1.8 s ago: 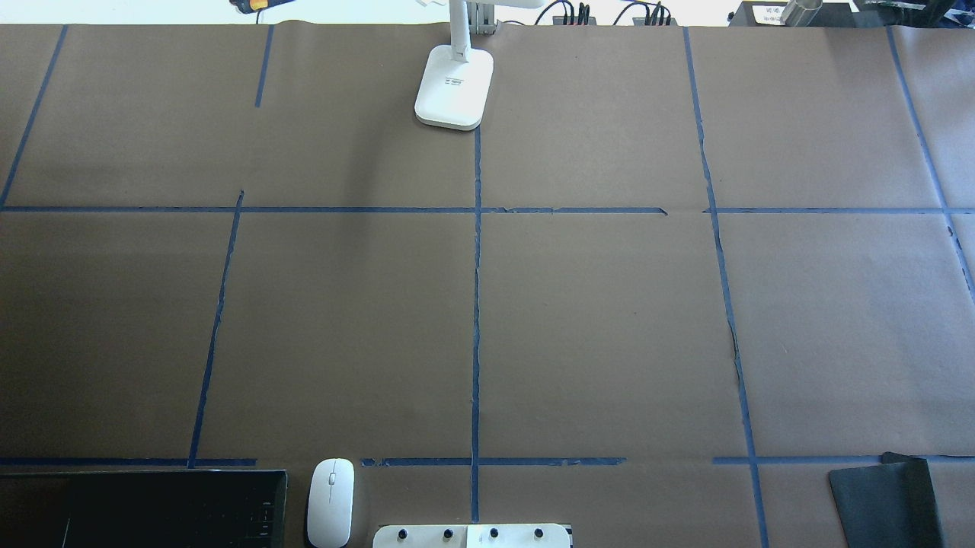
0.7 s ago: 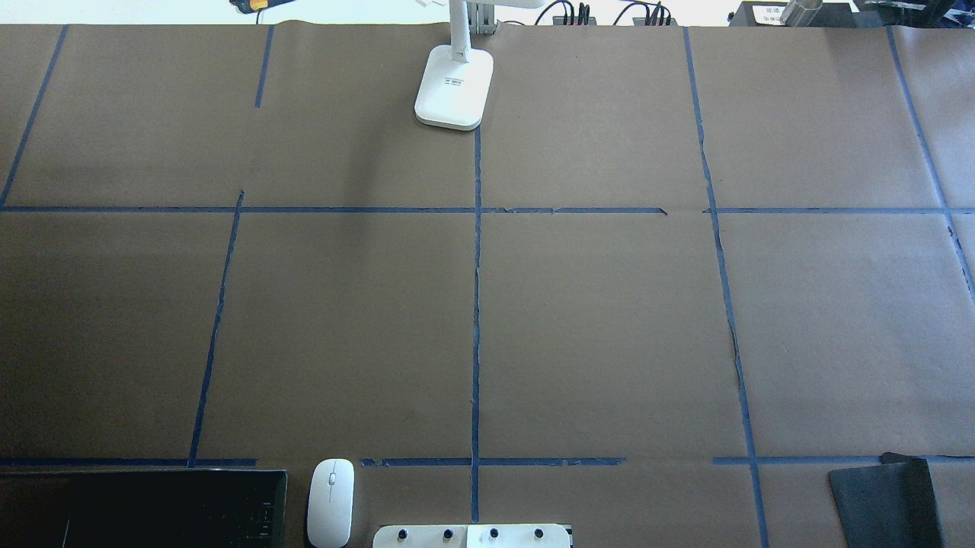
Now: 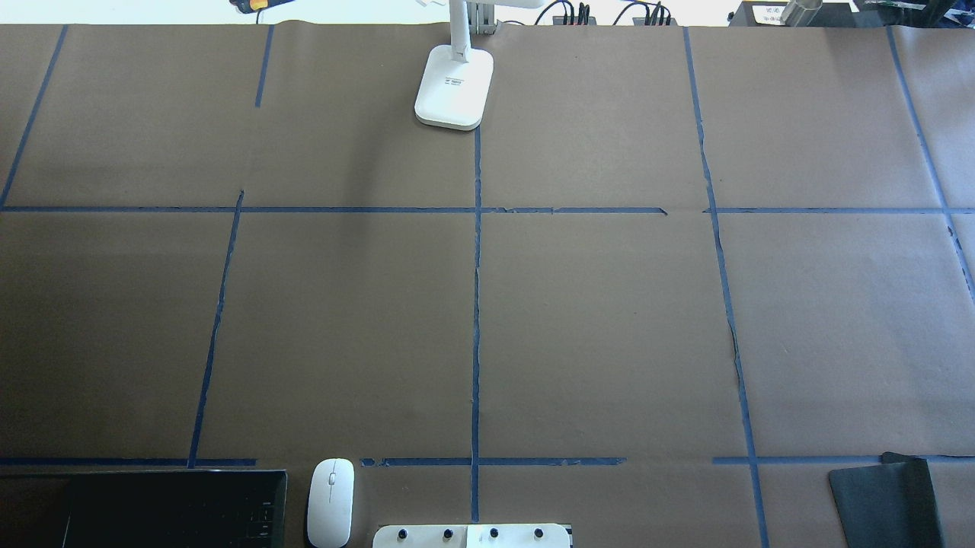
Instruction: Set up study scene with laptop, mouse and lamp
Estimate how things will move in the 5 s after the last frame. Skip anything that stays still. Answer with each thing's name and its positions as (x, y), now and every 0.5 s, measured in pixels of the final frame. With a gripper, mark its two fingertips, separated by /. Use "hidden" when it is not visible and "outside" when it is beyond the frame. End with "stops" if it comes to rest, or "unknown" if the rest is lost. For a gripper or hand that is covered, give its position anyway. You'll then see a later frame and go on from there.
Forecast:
grey open laptop: (155, 525) (155, 525) (155, 525) (155, 525) (155, 525) (155, 525) (155, 525) (157, 519) (157, 505) (154, 473) (190, 399)
robot's left gripper: outside outside/(12, 235) (73, 266)/(82, 325) (129, 379)/(115, 460) (135, 425)/(119, 510) (128, 441)/(114, 524) (128, 451)/(115, 528) (126, 457)/(118, 495) (106, 441)/(105, 445) (88, 386)/(87, 390) (141, 306)/(140, 310)

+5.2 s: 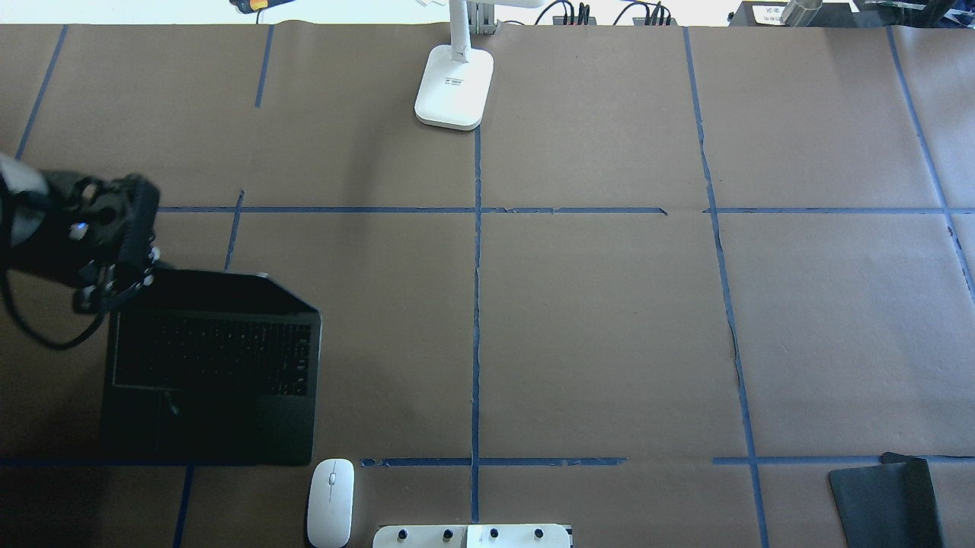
grey open laptop: (209, 368) (283, 272) (315, 238) (346, 204) (378, 170) stops
robot's left gripper: (171, 271)/(171, 275) (269, 185)/(268, 188) (350, 130)/(350, 133) (380, 95)/(380, 99) (380, 80)/(380, 96) (372, 62)/(373, 93) (288, 100)/(293, 134) (155, 154)/(181, 201) outside outside outside

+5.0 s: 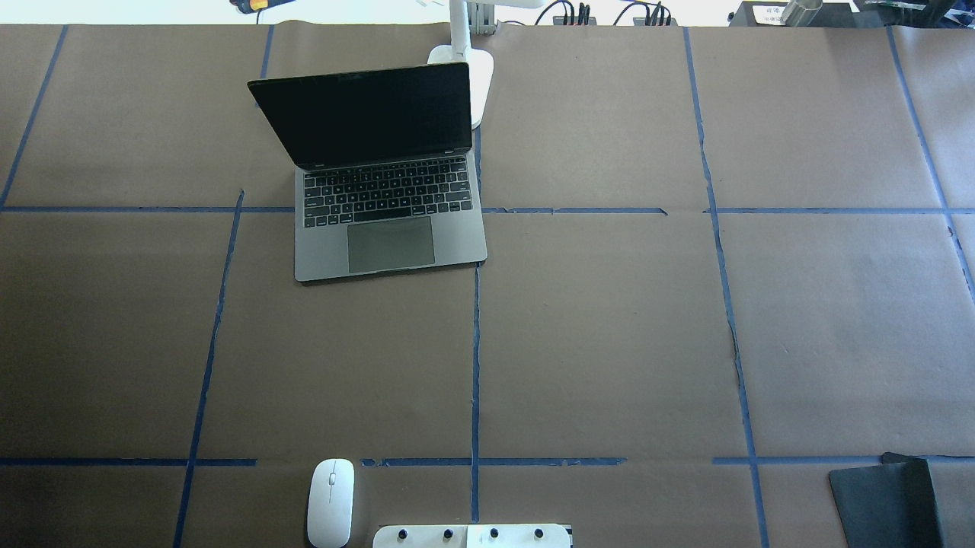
black mouse pad: (887, 508) (887, 508) (887, 508) (887, 508) (886, 509) (883, 511) (876, 515) (826, 468) (777, 422) (694, 348) (586, 261)
robot's right gripper: outside (965, 420)/outside (960, 449)/outside (933, 465)/outside (904, 482)/(954, 480) (895, 486)/(924, 485) (897, 483)/(898, 483) (867, 460)/(867, 460) (805, 386)/(806, 386) (714, 304)/(715, 304) (603, 216)/(604, 216)

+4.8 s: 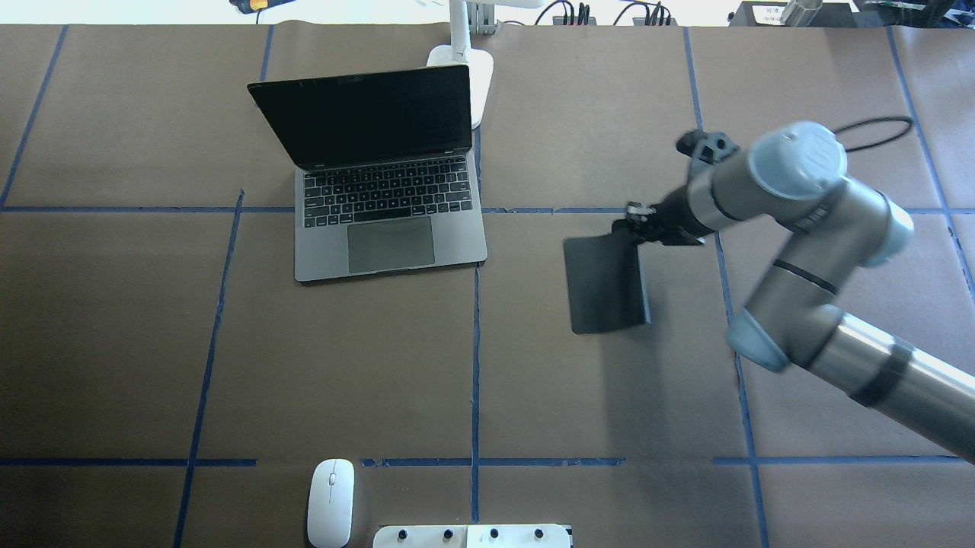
black mouse pad: (606, 280) (547, 222) (542, 213) stops
robot's left gripper: outside outside outside outside outside outside/(31, 277) (101, 318)/(166, 325) (215, 410)/(279, 412) (286, 474)/(349, 473) (295, 488)/(358, 487) (302, 492)/(355, 492)
robot's right gripper: (633, 241)/(634, 241) (572, 182)/(572, 182) (557, 166)/(558, 166) (566, 156)/(594, 161) (641, 144)/(694, 143) (805, 163)/(859, 145) outside outside stops

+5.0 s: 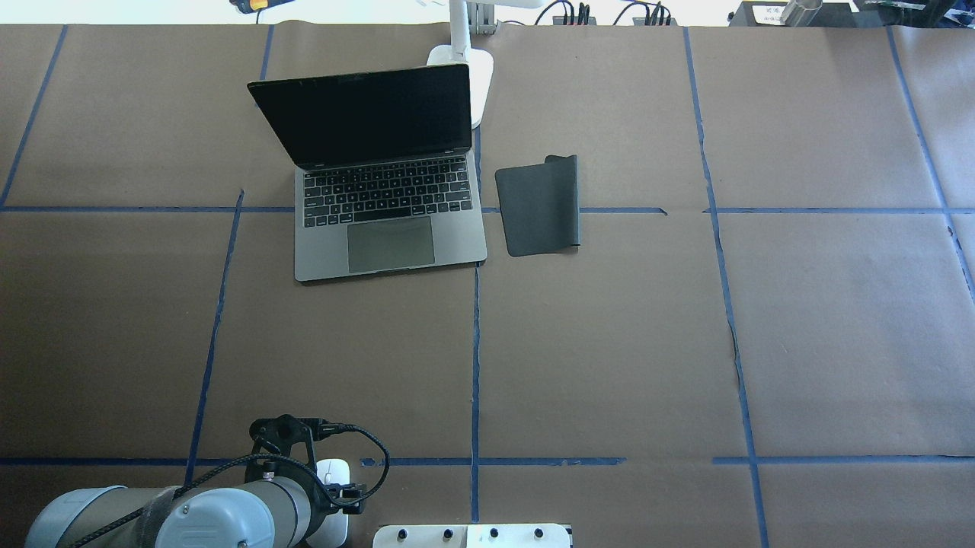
white computer mouse: (328, 502) (329, 498) (361, 457) (451, 356) (516, 257) (537, 219) (550, 194) stops
robot's left gripper: (302, 492)/(355, 492) (311, 487)/(352, 486) (345, 441)/(386, 439) (427, 347)/(467, 342) (495, 248)/(533, 242) (527, 190)/(562, 184) (529, 183)/(566, 177) (529, 175)/(582, 165) (525, 185)/(582, 176) (431, 226)/(492, 220) (246, 265)/(312, 276)

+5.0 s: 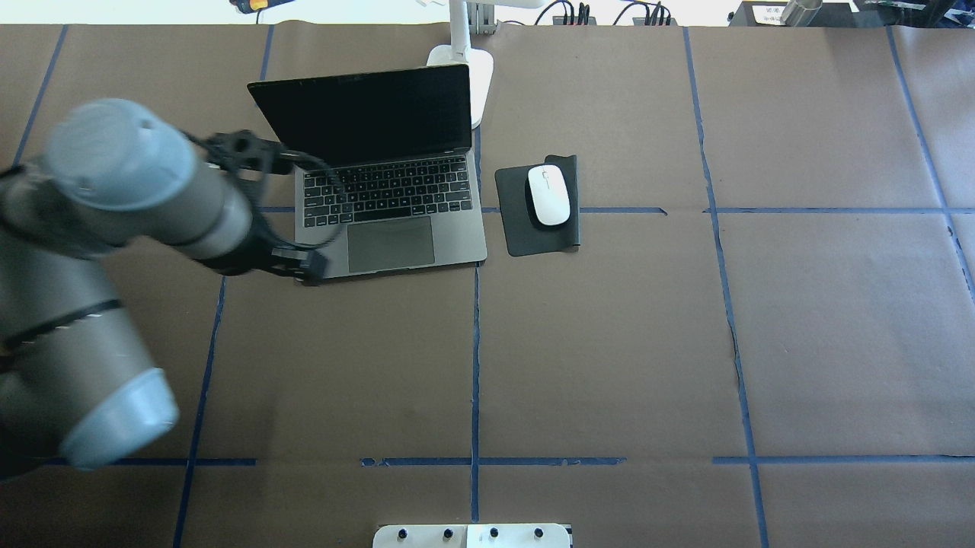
robot's left gripper: (246, 265)/(312, 276) outside/(54, 259) outside outside outside outside outside outside stops

